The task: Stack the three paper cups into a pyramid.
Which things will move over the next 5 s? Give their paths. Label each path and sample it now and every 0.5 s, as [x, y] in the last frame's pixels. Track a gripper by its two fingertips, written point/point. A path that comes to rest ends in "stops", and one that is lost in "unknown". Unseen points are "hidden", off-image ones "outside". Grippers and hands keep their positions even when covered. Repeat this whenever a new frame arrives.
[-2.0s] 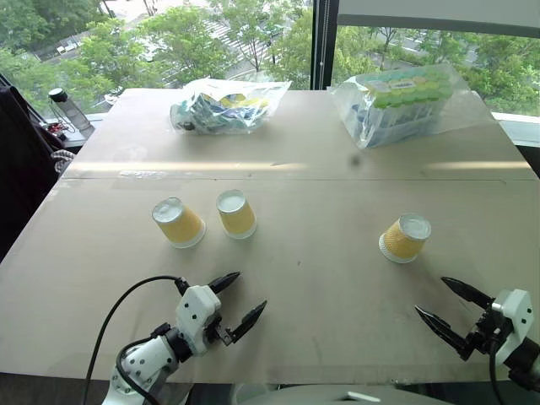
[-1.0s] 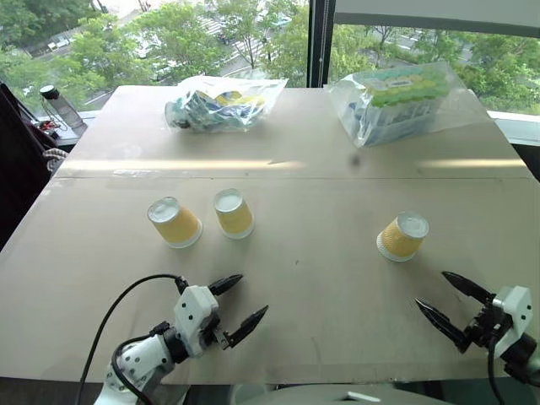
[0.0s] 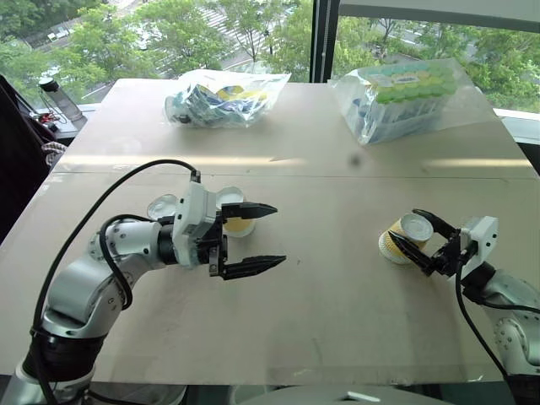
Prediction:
yellow paper cup: [404, 238] [383, 222] [340, 197] [338, 202] [343, 203] stops
yellow paper cup: [235, 213] [235, 213] [235, 213] [235, 213] [235, 213] [237, 212] [240, 209] [256, 199] [304, 197] [307, 197] [309, 197]
left gripper: [278, 210]/[286, 256] [268, 212]/[283, 252] [246, 207]/[273, 237] [246, 203]/[273, 233] [209, 191]/[249, 204] [211, 189]/[249, 198] [219, 189]/[251, 194] [241, 179]/[268, 184] [294, 173]/[317, 184] [299, 172]/[322, 185] [302, 171]/[327, 187]
right gripper: [412, 210]/[388, 230] [386, 196]/[370, 213] [343, 173]/[324, 188] [344, 178]/[320, 202] [391, 205]/[371, 240] [408, 212]/[391, 256] [412, 210]/[396, 257] [415, 209]/[397, 256] [417, 209]/[394, 251] [422, 216]/[396, 256] [423, 216]/[397, 254]

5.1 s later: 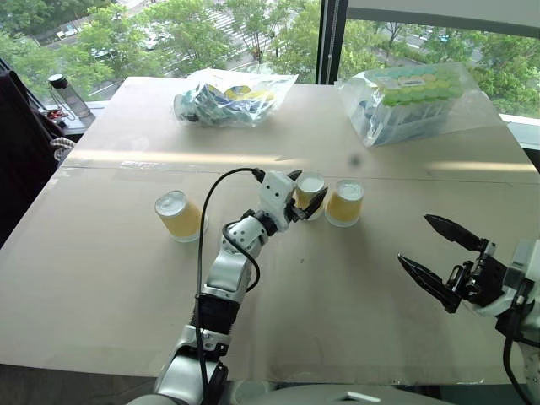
yellow paper cup: [180, 219] [180, 219] [180, 219] [180, 219] [180, 219] [196, 203] [260, 143] [314, 145] [336, 161] [335, 166] [335, 166]
left gripper: [302, 170]/[327, 187] [250, 178]/[286, 190] [164, 193]/[211, 194] [155, 200]/[200, 198] [154, 200]/[196, 197] [171, 186]/[204, 187] [242, 115]/[271, 130] [307, 114]/[327, 137] [335, 130]/[350, 155] [338, 126]/[352, 156] [335, 84]/[352, 127]
right gripper: [424, 216]/[397, 254] [418, 215]/[395, 258] [408, 214]/[391, 262] [399, 210]/[388, 262] [396, 211]/[385, 263] [400, 210]/[389, 261] [426, 204]/[408, 247] [441, 204]/[416, 243] [444, 204]/[414, 241] [443, 202]/[413, 239] [441, 210]/[413, 246]

